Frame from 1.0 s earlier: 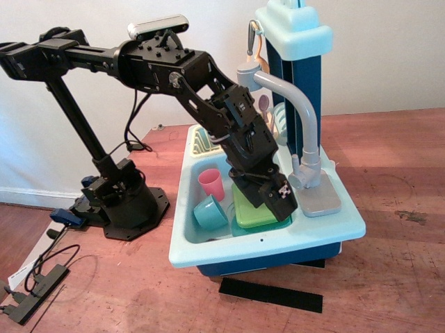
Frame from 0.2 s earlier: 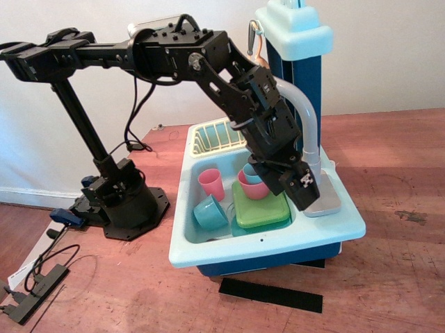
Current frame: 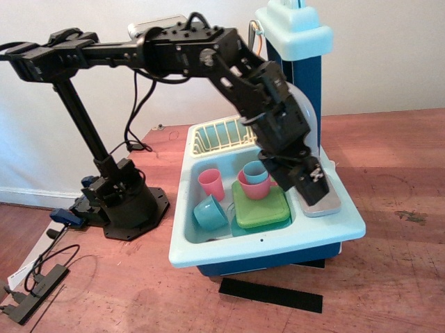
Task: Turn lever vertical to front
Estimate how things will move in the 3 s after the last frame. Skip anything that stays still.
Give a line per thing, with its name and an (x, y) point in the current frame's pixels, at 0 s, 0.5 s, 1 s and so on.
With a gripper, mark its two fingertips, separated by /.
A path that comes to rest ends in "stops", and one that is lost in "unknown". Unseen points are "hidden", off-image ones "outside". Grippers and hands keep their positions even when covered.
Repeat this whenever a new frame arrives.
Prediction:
gray faucet lever: (296, 172) (296, 172) (296, 172) (293, 173) (290, 176) stops
pink mug with handle: (257, 185) (257, 185) (257, 185) (257, 185) (257, 185) (255, 170) (254, 167)
black robot gripper: (319, 201)/(291, 188) (336, 186)/(307, 175) (328, 184)/(301, 175) (304, 183)/(280, 176) (291, 185)/(269, 179) (205, 168)/(189, 165) (171, 160)/(158, 157)

